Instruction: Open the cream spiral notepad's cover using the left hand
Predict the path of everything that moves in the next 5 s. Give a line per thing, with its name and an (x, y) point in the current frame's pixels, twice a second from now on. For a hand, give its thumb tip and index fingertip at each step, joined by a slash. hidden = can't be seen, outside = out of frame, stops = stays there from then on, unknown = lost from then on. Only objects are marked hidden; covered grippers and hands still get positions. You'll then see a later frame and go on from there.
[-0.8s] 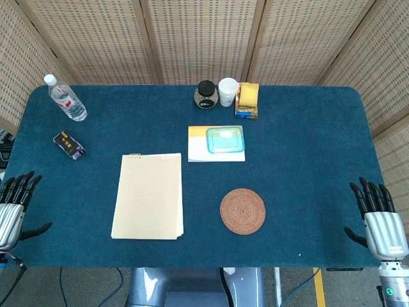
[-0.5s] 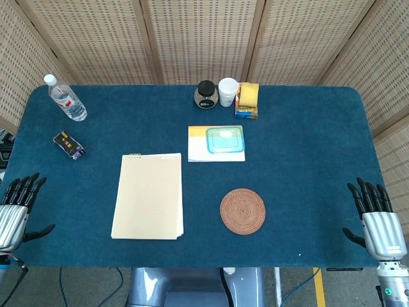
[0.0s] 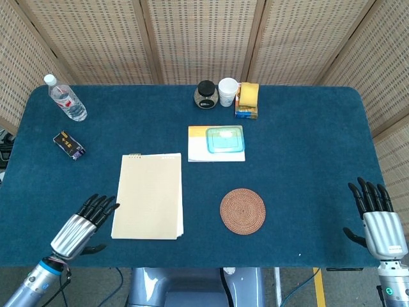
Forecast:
cream spiral notepad: (149, 196) (149, 196) (149, 196) (150, 194) (150, 192) (151, 191) (153, 186) (155, 183) (154, 186) (156, 207) (158, 226)
left robot hand: (106, 246)/(120, 205) (124, 244)/(141, 209) (134, 241)/(151, 209) (136, 237)/(151, 206) (136, 234)/(151, 203) (136, 231)/(151, 200) (138, 223)/(152, 191) (139, 207)/(153, 173) (136, 212)/(146, 191) (129, 235)/(139, 225) (131, 231)/(141, 220)

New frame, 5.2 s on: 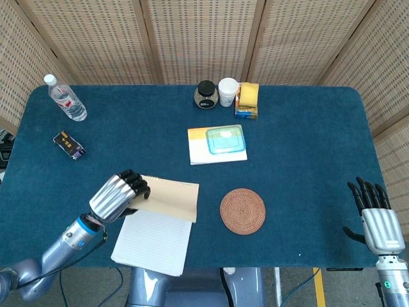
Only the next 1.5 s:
cream spiral notepad: (158, 226) (162, 209) (167, 191) (167, 191)
left robot hand: (139, 209)/(146, 198) (157, 161)/(169, 130) (155, 137)/(160, 90) (92, 184)/(83, 135)

